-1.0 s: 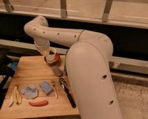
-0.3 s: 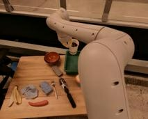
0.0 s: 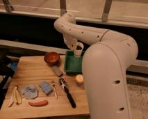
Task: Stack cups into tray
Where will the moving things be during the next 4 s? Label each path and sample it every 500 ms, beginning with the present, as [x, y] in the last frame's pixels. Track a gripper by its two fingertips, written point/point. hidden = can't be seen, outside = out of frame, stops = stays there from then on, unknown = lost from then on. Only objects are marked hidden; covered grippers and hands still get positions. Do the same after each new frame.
white paper cup: [78, 50] [78, 52] [77, 53] [76, 56] [76, 57] [77, 59] [78, 63] [79, 63] [79, 64]
robot's right gripper: [75, 49]/[76, 49] [76, 51]/[76, 51] [74, 52]/[75, 52] [72, 53]/[73, 53] [73, 55]/[74, 55] [74, 55]/[74, 55] [75, 61]/[77, 61] [72, 64]/[82, 63] [70, 64]/[83, 62]

